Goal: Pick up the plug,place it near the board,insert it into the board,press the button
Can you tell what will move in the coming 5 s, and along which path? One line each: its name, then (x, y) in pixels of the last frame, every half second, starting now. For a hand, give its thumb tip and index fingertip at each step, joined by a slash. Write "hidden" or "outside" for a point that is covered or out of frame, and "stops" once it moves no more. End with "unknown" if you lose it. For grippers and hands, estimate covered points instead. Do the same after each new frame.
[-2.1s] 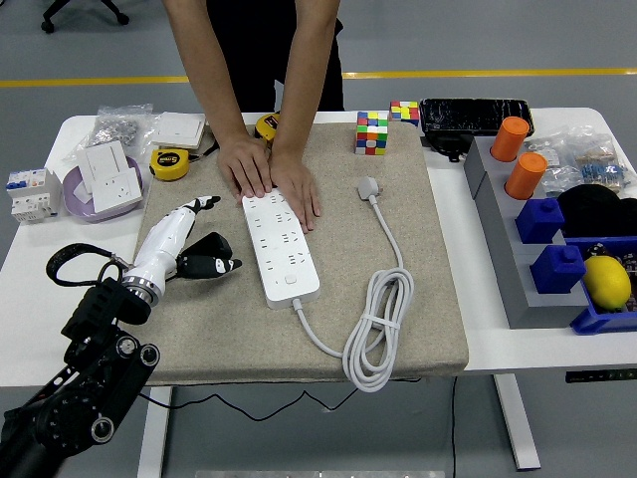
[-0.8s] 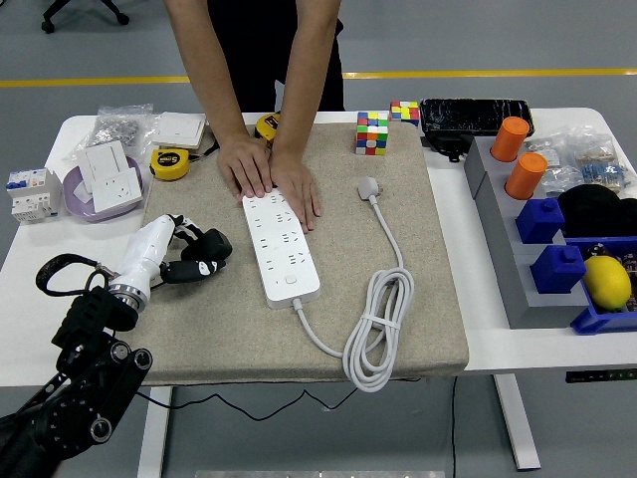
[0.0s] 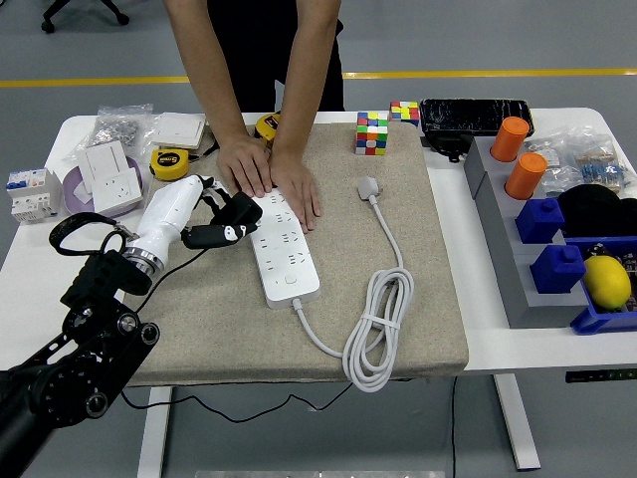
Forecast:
black power adapter plug: (237, 215) (263, 229) (256, 232) (248, 238) (246, 239) (245, 241) (245, 242) stops
left robot hand: (255, 227)/(231, 202) (278, 245)/(262, 213) (272, 248)/(255, 216) (262, 254)/(248, 221) (260, 256)/(246, 222) (258, 257)/(245, 224) (258, 259)/(245, 225) (259, 259)/(246, 222) (272, 255)/(260, 206) (226, 186)/(213, 169) (211, 226)/(201, 211)

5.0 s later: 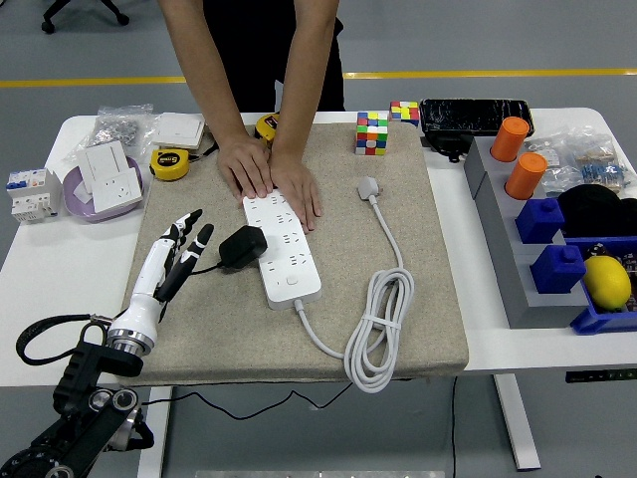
left robot hand: (211, 226)/(201, 211) (240, 242)/(229, 226) (262, 248)/(246, 227) (281, 251)/(262, 224) (301, 255)/(280, 220) (316, 270)/(293, 226) (300, 256)/(270, 208) (297, 276)/(264, 231) (311, 283)/(285, 236) (317, 268)/(291, 215) (306, 275)/(292, 219)

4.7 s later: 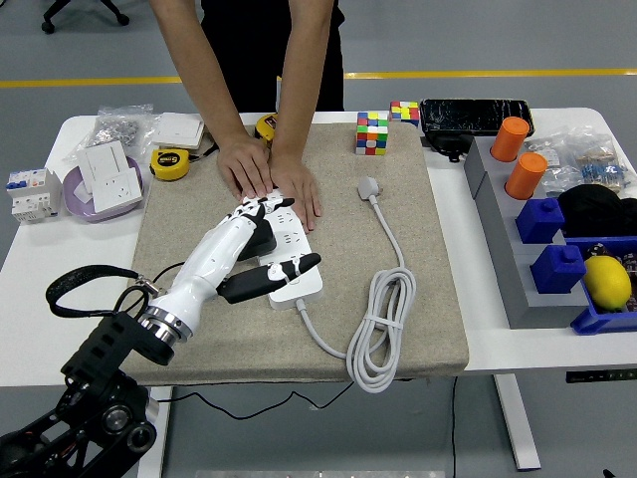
left robot hand: (320, 257)/(294, 201) (298, 288)/(291, 231) (295, 299)/(299, 253) (292, 311)/(304, 272) (286, 316)/(299, 279) (283, 315)/(297, 279) (280, 315)/(295, 281) (279, 313)/(293, 280) (277, 316)/(292, 282) (275, 281)/(288, 248) (247, 227)/(233, 187)

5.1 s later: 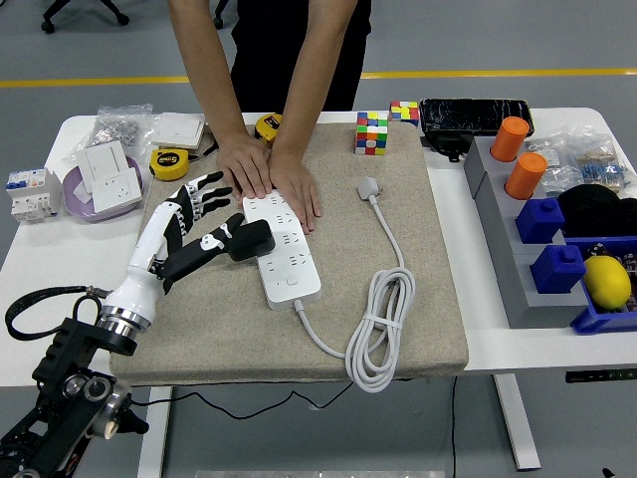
left robot hand: (242, 216)/(222, 174) (231, 209)/(198, 173) (290, 277)/(295, 225) (284, 297)/(301, 257) (279, 316)/(296, 276) (275, 320)/(295, 281) (274, 318)/(292, 279) (292, 235)/(301, 191) (254, 153)/(243, 126) (292, 199)/(263, 157) (279, 244)/(262, 202)

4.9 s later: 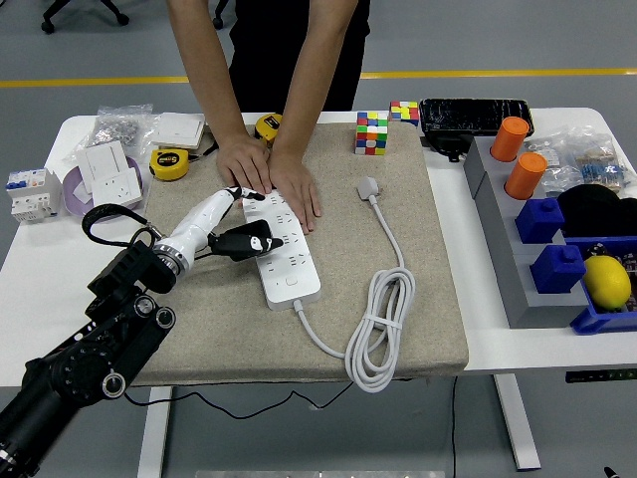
black power adapter plug: (250, 240) (250, 240) (247, 239) (202, 231) (175, 230) (209, 253) (203, 255) stops
left robot hand: (282, 242)/(264, 198) (267, 254)/(253, 217) (266, 255)/(251, 221) (223, 242)/(204, 211) (197, 237)/(177, 208) (229, 245)/(214, 218) (192, 180)/(183, 159) (66, 155)/(97, 149) (83, 167)/(101, 163) (97, 166)/(117, 164) (102, 166)/(124, 165)
right robot hand: (590, 476)/(605, 468) (591, 476)/(606, 466) (591, 476)/(606, 465) (591, 476)/(606, 466) (590, 476)/(605, 467) (591, 476)/(606, 467) (587, 476)/(602, 466) (577, 476)/(592, 472) (572, 476)/(586, 469) stops
human hand on the left: (267, 165)/(269, 191) (267, 165)/(269, 191) (267, 165)/(269, 191) (267, 165)/(269, 191) (267, 165)/(270, 191) (267, 165)/(269, 191) (265, 153)/(267, 175) (256, 82)/(257, 90) (251, 24)/(248, 26) outside outside
human hand on the right: (276, 187)/(303, 224) (276, 187)/(303, 224) (276, 187)/(303, 224) (276, 187)/(303, 224) (276, 187)/(303, 224) (276, 187)/(303, 224) (278, 171)/(304, 205) (315, 91)/(333, 108) (401, 44)/(410, 51) outside outside

